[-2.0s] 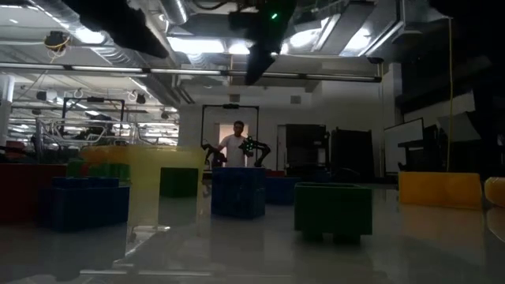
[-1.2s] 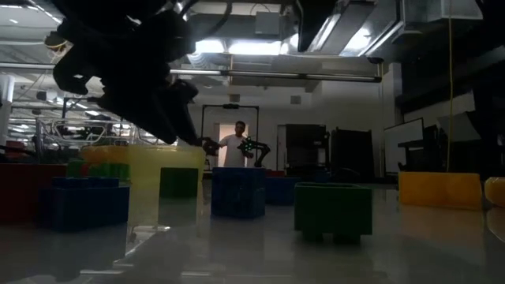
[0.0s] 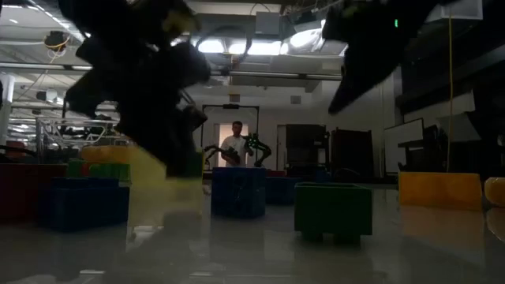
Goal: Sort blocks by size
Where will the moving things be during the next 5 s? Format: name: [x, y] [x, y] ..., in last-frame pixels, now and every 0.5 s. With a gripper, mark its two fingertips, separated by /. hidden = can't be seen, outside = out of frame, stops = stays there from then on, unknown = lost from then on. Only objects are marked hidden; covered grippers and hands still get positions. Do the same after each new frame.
green block: [185, 165] [195, 100] [187, 168] [178, 177] stops
small blue block: [322, 176] [322, 176] [322, 176] [322, 176] [322, 176] [322, 176] [322, 176] [323, 170] [323, 163] [293, 153] [242, 142]
robot's left gripper: [193, 170]/[184, 170] [198, 106]/[198, 106] [185, 115]/[189, 117] [172, 110]/[175, 107] [173, 108]/[174, 104] [173, 108]/[174, 104] [173, 108]/[174, 104] [172, 108]/[175, 104] [172, 108]/[174, 103] [160, 85]/[160, 76] [123, 64]/[117, 48]
robot's right gripper: [328, 108]/[328, 109] [318, 119]/[319, 119] [316, 121]/[318, 121] [312, 128]/[316, 128] [316, 160]/[319, 157] [318, 160]/[316, 156] [334, 155]/[315, 147] [326, 174]/[306, 163] [328, 187]/[313, 180] [268, 145]/[262, 140] [189, 111]/[190, 106]

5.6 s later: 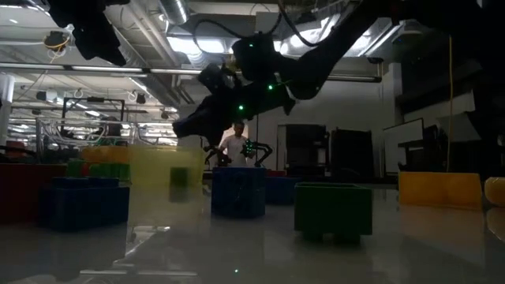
robot's left gripper: [124, 64]/[119, 49] [125, 65]/[121, 51] [137, 74]/[133, 61] [136, 81]/[125, 65] [129, 77]/[112, 49] [117, 54]/[75, 4] outside [92, 46]/[27, 1] [100, 78]/[49, 55] [90, 91]/[19, 81] [72, 174]/outside
robot's right gripper: [175, 124]/[178, 120] [174, 123]/[179, 118] [189, 115]/[196, 110] [239, 92]/[242, 88] [298, 89]/[296, 88] [334, 91]/[326, 91] [378, 109]/[366, 105] [406, 122]/[392, 117] [368, 102]/[355, 101] [364, 99]/[352, 99] [363, 98]/[351, 98]

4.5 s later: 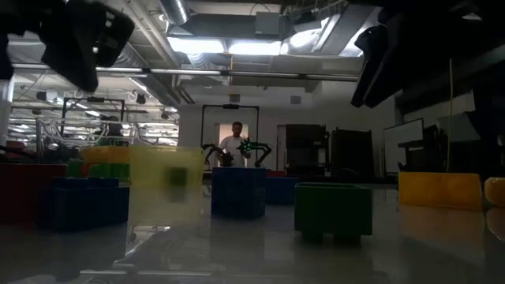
large red block: [27, 193] [27, 193] [29, 190] [32, 187] [118, 165] [169, 99] [171, 97] hidden hidden hidden hidden
blue studded block: [85, 204] [85, 204] [85, 204] [85, 204] [102, 206] stops
robot's left gripper: [90, 91]/[19, 81] [72, 174]/outside [72, 184]/outside [57, 199]/[7, 207] [132, 180]/[108, 182] [190, 101]/[179, 97] [175, 102]/[172, 103] [176, 117]/[177, 119] [172, 120]/[177, 123] [171, 121]/[180, 123] [181, 110]/[186, 106]
robot's right gripper: [364, 99]/[352, 99] [363, 98]/[351, 98] [363, 98]/[351, 98] [363, 98]/[351, 98] [364, 99]/[351, 98] [365, 100]/[352, 99] [368, 101]/[354, 100] [368, 102]/[354, 101] [368, 102]/[354, 100] [364, 98]/[348, 96] [361, 77]/[329, 70]

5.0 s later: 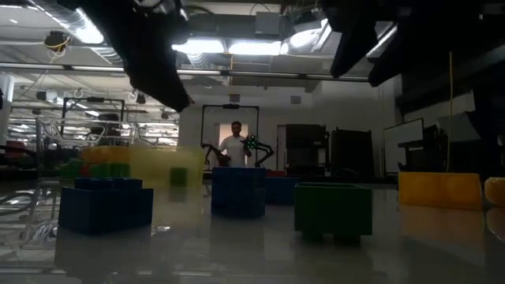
robot's left gripper: [181, 110]/[186, 106] [180, 86]/[181, 72] [175, 84]/[175, 69] stops
robot's right gripper: [361, 77]/[329, 70] [288, 77]/[281, 83] [264, 130]/[269, 131] [262, 161]/[268, 158] [261, 161]/[267, 158] [255, 157]/[262, 155] [259, 152]/[267, 150] [264, 156]/[273, 154] [263, 156]/[274, 156] [262, 170]/[273, 168] [259, 183]/[269, 179]

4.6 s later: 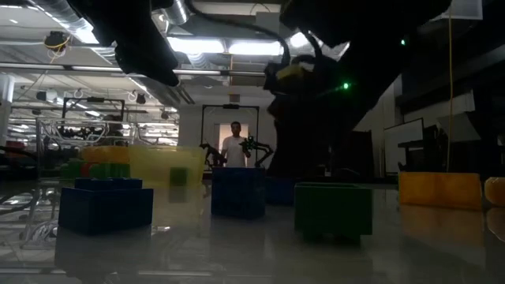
red block: hidden [254, 170] [224, 135] [190, 114] [181, 147] [178, 160] stops
robot's left gripper: [176, 83]/[175, 69] [176, 81]/[175, 67] [159, 34]/[153, 11] [152, 23]/outside [151, 37]/[144, 9] [165, 101]/[151, 78] [162, 146]/[116, 147] [153, 172]/[95, 183] [154, 181]/[94, 190] [149, 188]/[88, 199] [144, 194]/[84, 205]
robot's right gripper: [263, 180]/[273, 177] [259, 182]/[267, 179] [200, 118]/[208, 117] [178, 106]/[186, 110] [171, 106]/[182, 112] [258, 62]/[260, 64] [310, 14]/[302, 25] outside outside outside [428, 61]/[375, 98]

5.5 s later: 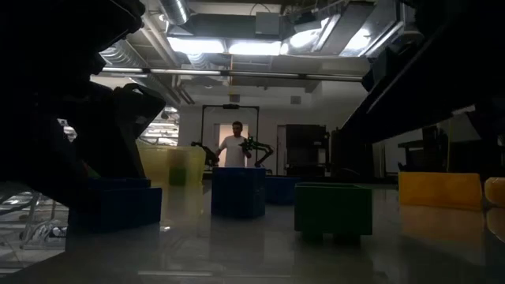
blue studded block: [115, 205] [158, 143] [197, 87] [188, 122] [163, 159] stops
green studded block: [333, 211] [333, 211] [333, 211] [333, 211] [333, 211] [333, 211] [333, 211] [331, 211] [323, 208] [315, 204] [309, 201]
robot's left gripper: [136, 195]/[97, 203] [157, 170]/[137, 168] [200, 81]/[201, 81] [181, 119]/[187, 121] [176, 126]/[187, 129] [177, 126]/[188, 128] [177, 126]/[189, 128] [177, 127]/[188, 128] [177, 127]/[188, 128] [178, 126]/[189, 127] [182, 101]/[191, 100]
robot's right gripper: [368, 110]/[337, 132] [364, 109]/[336, 130] [414, 112]/[361, 141] [417, 111]/[363, 141] [377, 111]/[343, 134] [354, 118]/[330, 137] [334, 137]/[320, 147] [325, 173]/[314, 174] [323, 186]/[313, 181] [311, 197]/[302, 190] [281, 161]/[279, 159]

